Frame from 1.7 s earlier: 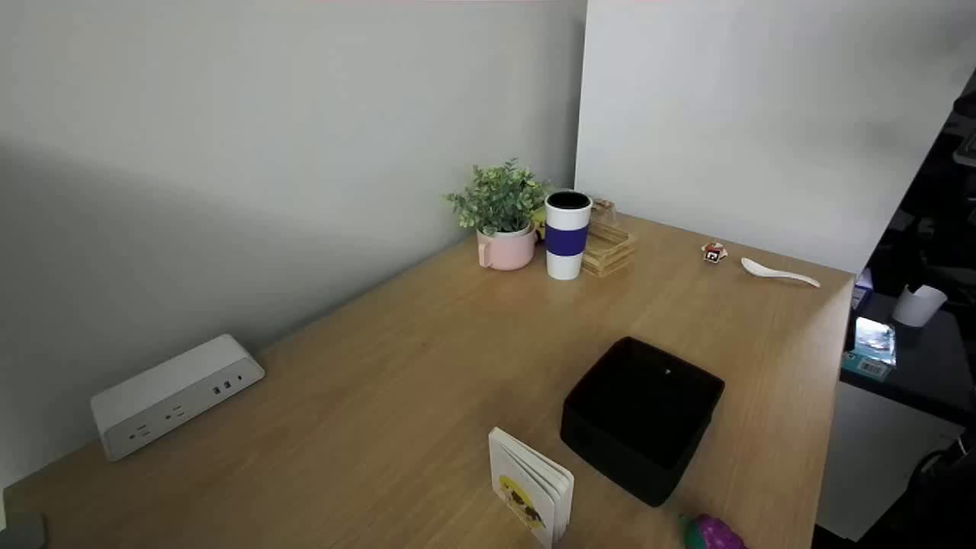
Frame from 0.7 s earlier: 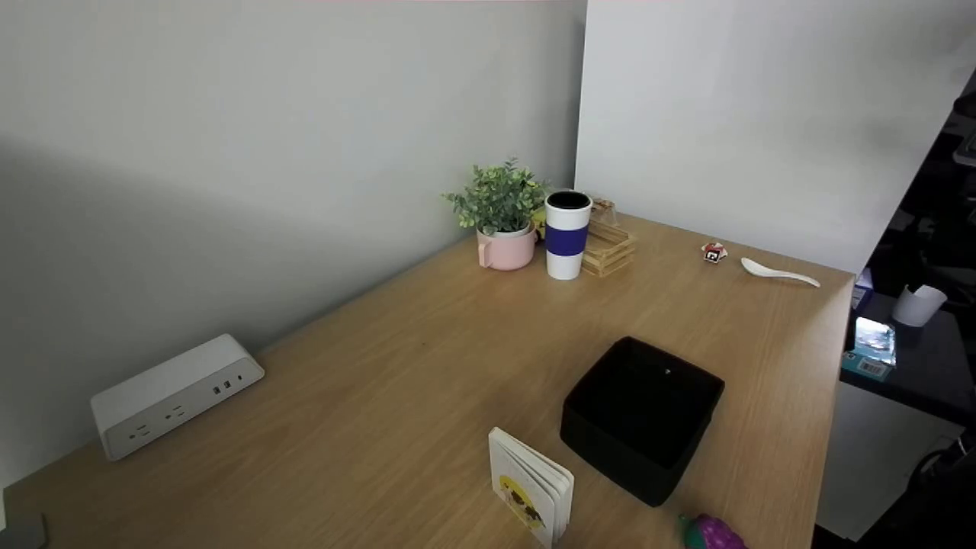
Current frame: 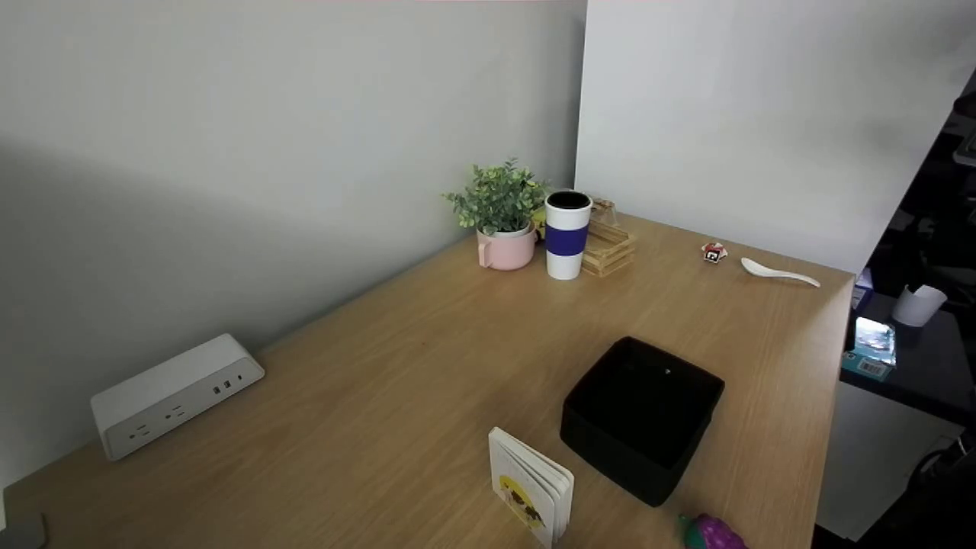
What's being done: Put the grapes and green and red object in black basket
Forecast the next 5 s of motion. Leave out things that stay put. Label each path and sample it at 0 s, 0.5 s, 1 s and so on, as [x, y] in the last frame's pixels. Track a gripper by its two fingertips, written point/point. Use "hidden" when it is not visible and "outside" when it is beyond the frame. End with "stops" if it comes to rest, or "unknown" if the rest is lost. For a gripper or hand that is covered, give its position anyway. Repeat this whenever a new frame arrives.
gripper: [968, 154]/outside [968, 154]/outside [967, 151]/outside [932, 125]/[942, 119] [923, 122]/[931, 115] [923, 131]/[933, 127] [884, 150]/[894, 155] [831, 201]/[831, 220] [823, 217]/[824, 241] [799, 222]/[796, 241] [724, 282]/[716, 308]

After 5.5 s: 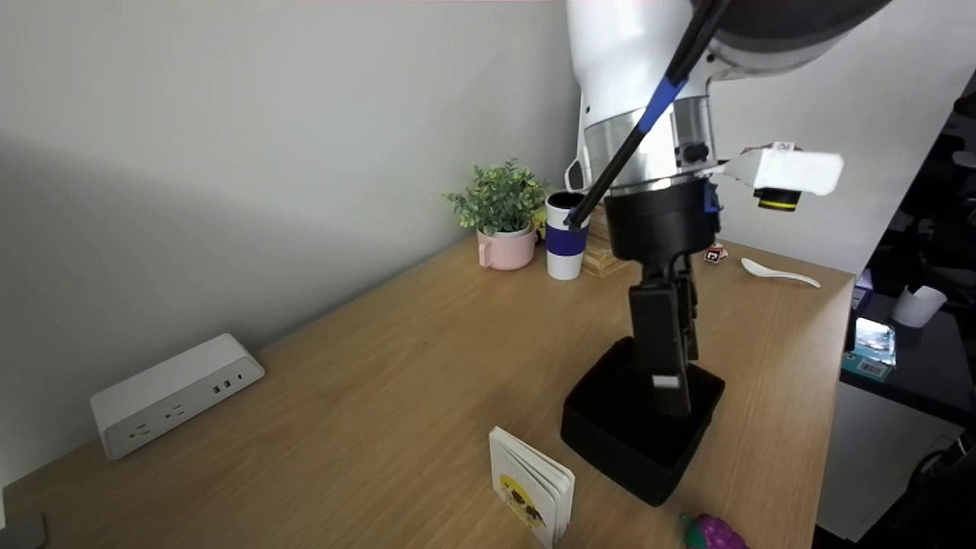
gripper: [682, 358]/[673, 407] [674, 369]/[664, 420] [675, 388]/[667, 442] [689, 447]/[688, 520] [706, 495]/outside [708, 504]/outside [709, 540]/outside outside outside outside outside

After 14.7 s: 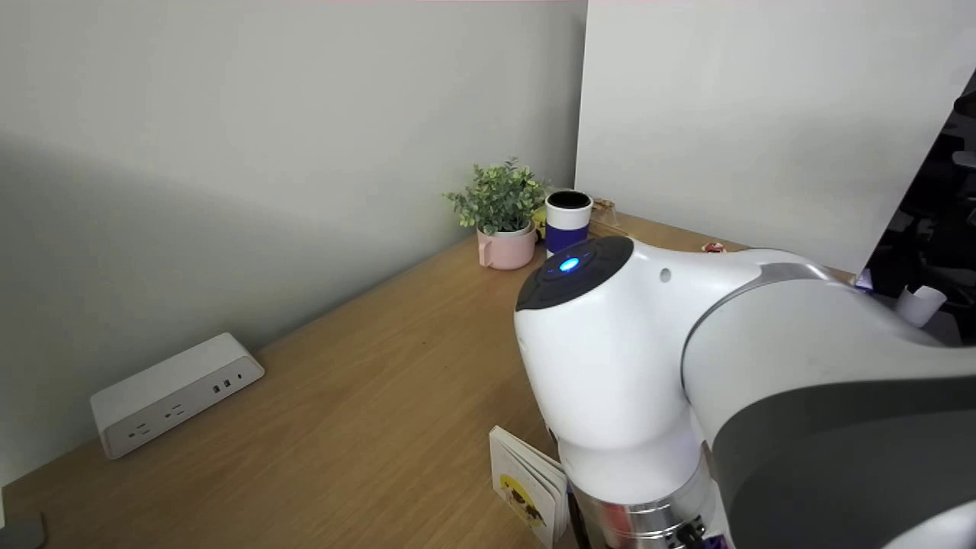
red and green toy strawberry: hidden hidden hidden hidden hidden [673, 487] [689, 468] [705, 448] [695, 418] [640, 403] [640, 444]
gripper: outside outside outside outside [686, 520]/outside [712, 478]/[699, 514] [731, 488]/[716, 518] [750, 464]/[734, 490] [734, 419]/[719, 441] [664, 408]/[651, 430] [670, 446]/[658, 470]

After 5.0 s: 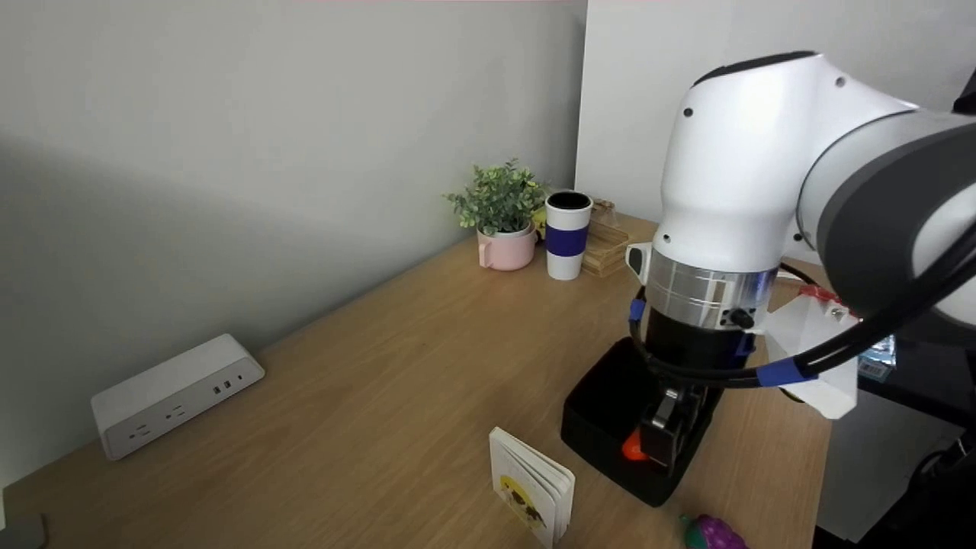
red and green toy strawberry: [640, 444] [642, 428] [644, 413] [645, 428] [647, 442] [632, 450] [618, 458] stops
black basket: [642, 419] [642, 419] [642, 419] [643, 421] [644, 422] [641, 433] [639, 444] stops
gripper: [670, 446]/[658, 470] [671, 432]/[658, 453] [672, 420]/[659, 439] [677, 426]/[663, 444] [685, 433]/[662, 465] [689, 434]/[657, 481] [684, 451]/[653, 508] [696, 439]/[656, 506] [759, 498]/outside outside outside

